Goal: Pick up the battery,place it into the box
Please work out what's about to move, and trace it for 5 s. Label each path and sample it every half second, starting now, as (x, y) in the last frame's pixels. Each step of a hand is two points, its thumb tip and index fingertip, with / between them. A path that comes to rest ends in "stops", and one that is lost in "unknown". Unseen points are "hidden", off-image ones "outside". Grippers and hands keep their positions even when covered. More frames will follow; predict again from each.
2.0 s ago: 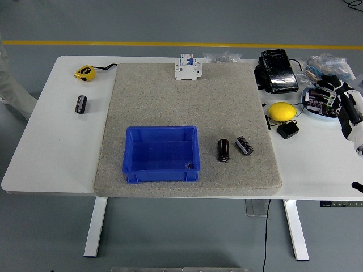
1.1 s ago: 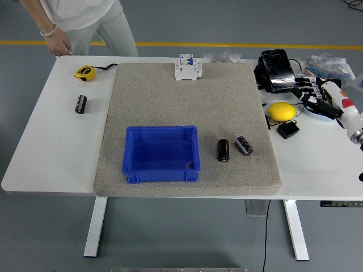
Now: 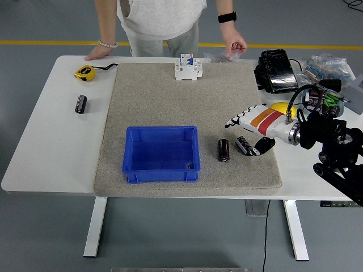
black battery with white lettering: (244, 146) (244, 146) (244, 146) (246, 147) (247, 146) (229, 134) (182, 139) (162, 156) (146, 163) (142, 165) (149, 162)
clear bag of metal parts: (223, 58) (225, 52) (288, 41) (310, 64) (313, 70) stops
yellow tape measure: (86, 73) (86, 73) (86, 73) (86, 73) (86, 73) (86, 73) (86, 73) (86, 73) (86, 73) (128, 75) (141, 80)
white and black robot hand: (248, 154)/(225, 127) (246, 161)/(223, 135) (250, 160)/(230, 136) (250, 159)/(235, 141) (249, 157)/(237, 139) (232, 146)/(218, 127) (187, 151)/(170, 133) (170, 154)/(143, 128) (199, 135)/(175, 103) (219, 146)/(202, 115) (223, 158)/(211, 126)
human hand on the left: (109, 54)/(102, 58) (111, 56)/(103, 59) (112, 56)/(103, 59) (112, 56)/(103, 59) (112, 56)/(103, 59) (112, 56)/(103, 59) (113, 57)/(104, 60) (113, 57)/(104, 60) (87, 57)/(71, 51) (139, 71)/(125, 79) (179, 73)/(172, 80)
human hand on the right: (229, 56)/(240, 54) (231, 43)/(240, 45) (290, 28)/(298, 29) (315, 52)/(325, 52) (319, 60)/(330, 57) (260, 56)/(258, 57) (247, 58)/(239, 61) stops

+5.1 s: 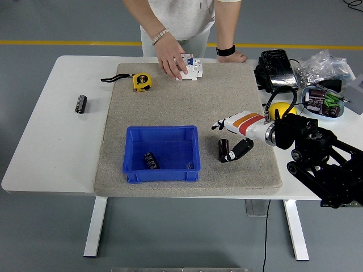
black battery with white lettering: (151, 162) (160, 159) (154, 160) (146, 163) (148, 163) (156, 160) (152, 162) (149, 163) (155, 160) (150, 162) (149, 163)
dark brown battery: (223, 150) (223, 150) (223, 150) (224, 150) (225, 148) (222, 133) (189, 133) (178, 149) (179, 162) stops
white circuit breaker: (188, 68) (203, 82) stops
yellow lemon: (282, 112) (282, 112) (273, 100) (225, 62) (169, 90) (171, 84) (174, 86) (171, 79) stops
white and black robot hand: (222, 160)/(212, 128) (220, 165)/(212, 134) (219, 166)/(213, 136) (222, 164)/(218, 138) (226, 160)/(222, 136) (223, 146)/(218, 121) (194, 147)/(182, 120) (181, 162)/(171, 136) (193, 150)/(179, 116) (229, 142)/(227, 107) (272, 126)/(273, 100)
human hand on the left: (187, 73)/(181, 79) (238, 60)/(230, 71) (282, 97)/(273, 105) (231, 51)/(225, 65) (176, 81)/(168, 97) (179, 77)/(167, 88) (181, 76)/(170, 89) (178, 71)/(167, 80) (170, 56)/(151, 62) (154, 54)/(137, 61) (107, 15)/(99, 14)

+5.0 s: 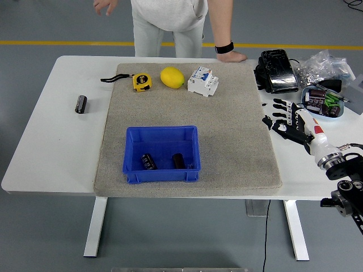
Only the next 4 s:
white and black robot hand: (272, 126)/(273, 100) (307, 124)/(303, 105) (307, 118)/(300, 99) (308, 111)/(302, 93) (317, 104)/(310, 85) (323, 102)/(315, 83) (320, 103)/(313, 85) (317, 104)/(309, 86) (316, 105)/(308, 86)
human hand on the right: (247, 58)/(239, 61) (141, 33)/(149, 34) (64, 20)/(70, 23) outside outside outside outside outside outside

